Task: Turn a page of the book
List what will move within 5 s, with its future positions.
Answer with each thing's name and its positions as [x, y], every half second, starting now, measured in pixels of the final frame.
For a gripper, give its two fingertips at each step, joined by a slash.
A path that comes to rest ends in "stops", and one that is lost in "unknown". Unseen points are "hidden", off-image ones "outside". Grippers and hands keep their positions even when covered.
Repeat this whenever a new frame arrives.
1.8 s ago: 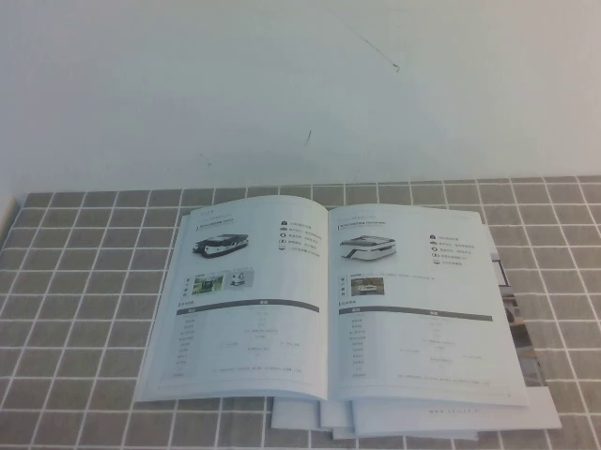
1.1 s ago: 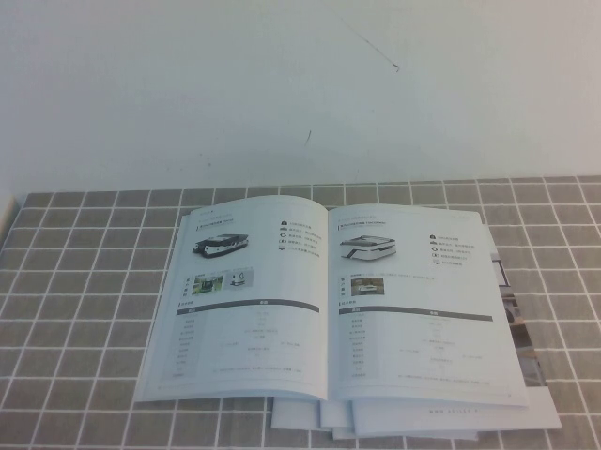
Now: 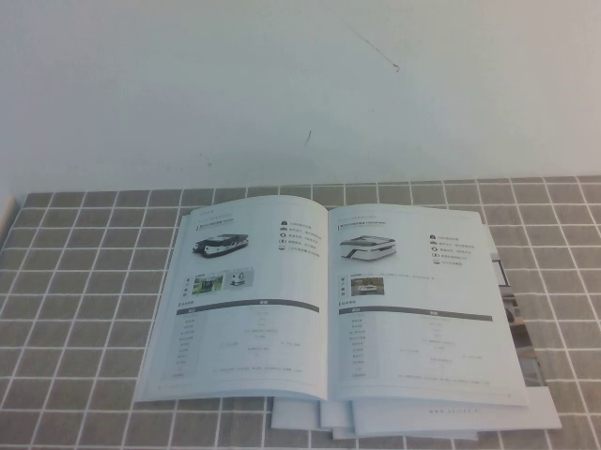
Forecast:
robot's left gripper: outside outside outside outside outside outside outside [3, 368]/[3, 368] [175, 315]/[175, 315] [242, 296]/[242, 296] [263, 353]/[263, 353]
robot's right gripper: outside outside outside outside outside outside outside outside [574, 338]/[574, 338] [414, 306]/[414, 306] [387, 361]/[387, 361]

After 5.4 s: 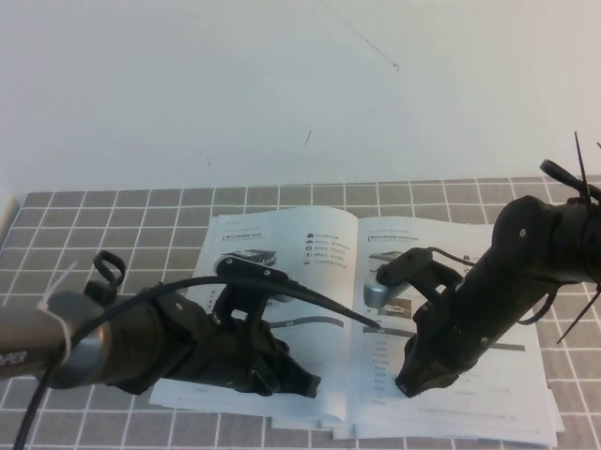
open white book: [354, 325] [355, 326] [356, 327] [361, 328] [368, 330] stops
robot's left gripper: [303, 373]/[303, 373] [297, 306]/[297, 306] [295, 365]/[295, 365] [303, 371]/[303, 371] [307, 375]/[307, 375] [308, 375]/[308, 375] [308, 379]/[308, 379] stops
robot's right gripper: [403, 391]/[403, 391] [436, 326]/[436, 326] [496, 343]/[524, 338] [499, 342]/[533, 337] [511, 348]/[548, 345] [493, 345]/[529, 345] [510, 340]/[546, 336] [504, 356]/[540, 354] [451, 345]/[481, 345] [415, 319]/[439, 323] [438, 296]/[462, 302]

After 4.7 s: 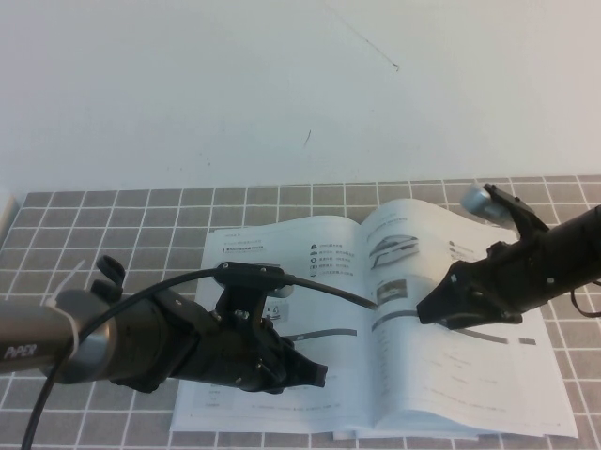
robot's left gripper: [310, 382]/[310, 382] [318, 374]/[318, 374] [313, 314]/[313, 314] [296, 346]/[296, 346] [297, 344]/[297, 344] [297, 344]/[297, 344] [298, 345]/[298, 345] [298, 345]/[298, 345] [298, 345]/[298, 345] [300, 342]/[300, 342] [304, 332]/[304, 332]
robot's right gripper: [420, 317]/[444, 322] [460, 283]/[485, 285] [513, 311]/[546, 311] [512, 334]/[545, 335] [490, 325]/[520, 327] [457, 304]/[482, 310] [423, 239]/[438, 251] [404, 193]/[412, 209] [368, 194]/[375, 207] [330, 205]/[339, 215] [337, 230]/[342, 231]

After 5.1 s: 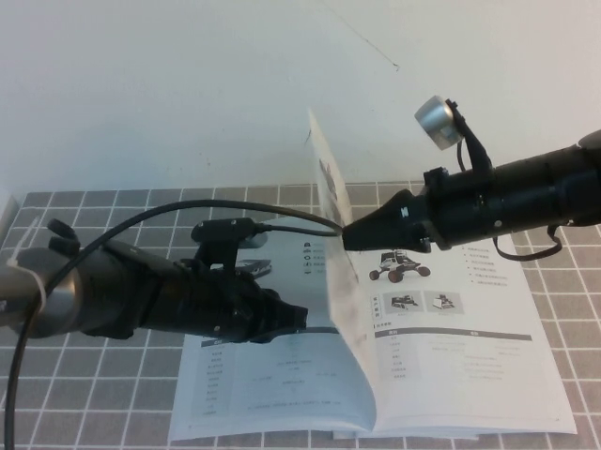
robot's left gripper: [303, 324]/[303, 324] [299, 288]/[299, 288] [215, 208]/[215, 208] [223, 221]/[223, 221] [247, 229]/[247, 229] [271, 268]/[271, 268] [161, 269]/[161, 269] [79, 328]/[79, 328] [57, 353]/[57, 353] [96, 405]/[96, 405] [26, 386]/[26, 386]
robot's right gripper: [344, 238]/[347, 239] [349, 269]/[349, 269] [313, 325]/[313, 325] [308, 351]/[308, 351] [351, 262]/[351, 262] [461, 328]/[462, 328] outside outside outside stops

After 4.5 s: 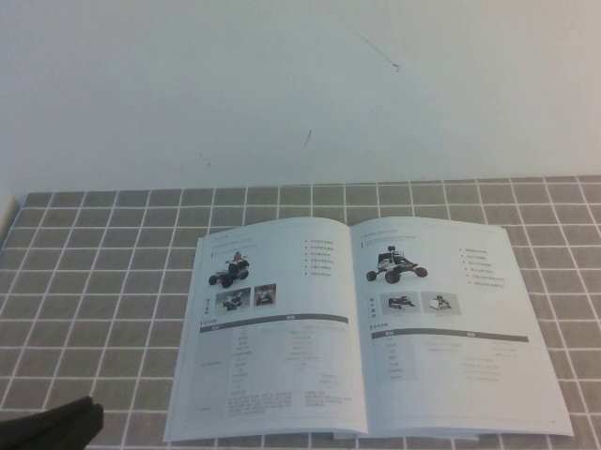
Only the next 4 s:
robot's left gripper: [96, 405]/[96, 405] [26, 386]/[26, 386] [4, 420]/[4, 420] outside outside outside stops

